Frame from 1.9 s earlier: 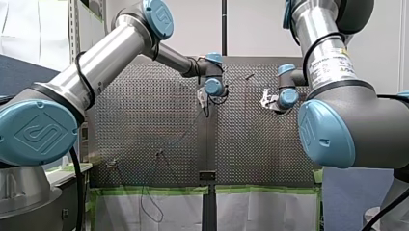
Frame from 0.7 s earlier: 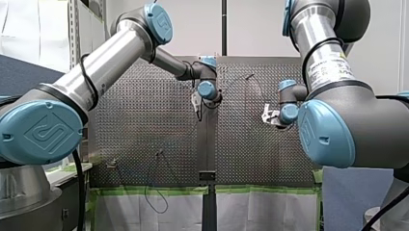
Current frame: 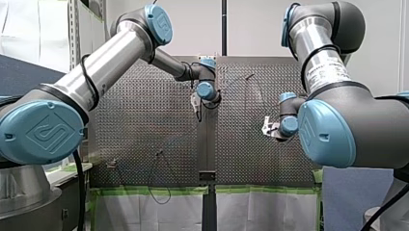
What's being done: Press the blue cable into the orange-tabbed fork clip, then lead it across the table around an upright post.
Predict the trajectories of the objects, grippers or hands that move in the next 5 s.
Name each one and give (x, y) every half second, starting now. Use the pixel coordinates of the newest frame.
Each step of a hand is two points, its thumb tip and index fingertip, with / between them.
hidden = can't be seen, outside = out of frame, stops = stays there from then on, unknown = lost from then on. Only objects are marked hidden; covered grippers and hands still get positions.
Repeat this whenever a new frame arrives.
blue cable: (186, 133) (190, 128) (192, 127) (193, 125) (195, 123) (197, 122) (200, 120) (203, 117) (204, 116) stops
robot's right gripper: (281, 136) (281, 150) (280, 151) (281, 166) (284, 177) (289, 179) (294, 184) (301, 198) (304, 199) (308, 203) (304, 194)

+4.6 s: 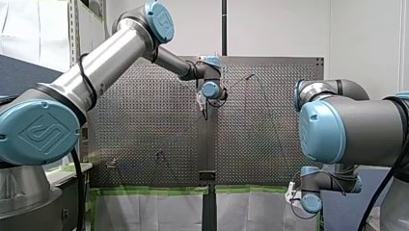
robot's right gripper: (308, 202) (303, 194) stops

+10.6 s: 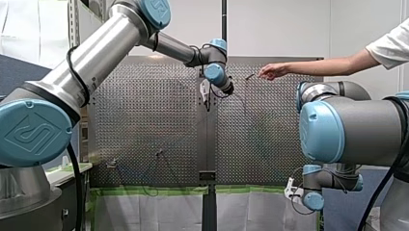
blue cable: (203, 117) (201, 122) (194, 155) (188, 194) (187, 207) stops
human hand: (258, 75)/(259, 77) (243, 98)/(239, 99) (267, 95)/(264, 94) outside outside outside outside outside outside outside outside

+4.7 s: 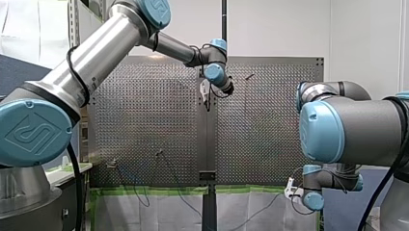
blue cable: (189, 204) (189, 206) (189, 208) (190, 212) (190, 213) (190, 214) (190, 212) (190, 213) (189, 214) (187, 216) (187, 210)
robot's left gripper: (230, 89) (230, 89) (231, 97) (231, 109) (231, 109) (231, 109) (231, 109) (231, 109) (232, 108) (233, 85) (232, 82)
robot's right gripper: (303, 196) (303, 196) (303, 206) (304, 219) (304, 219) (304, 219) (304, 219) (304, 219) (302, 219) (296, 215) (296, 191)

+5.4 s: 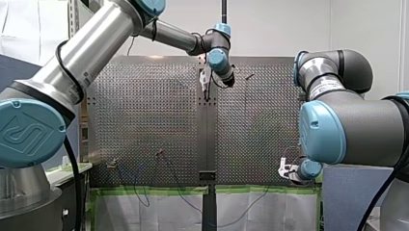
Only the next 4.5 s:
blue cable: (188, 202) (188, 204) (188, 203) (187, 209) (187, 209) stops
robot's left gripper: (230, 81) (234, 71) (233, 63) (230, 42) (241, 50) (241, 62) (232, 63) (225, 58) (222, 59) (221, 59)
robot's right gripper: (296, 179) (295, 180) (295, 180) (295, 187) (291, 188) (289, 190) stops

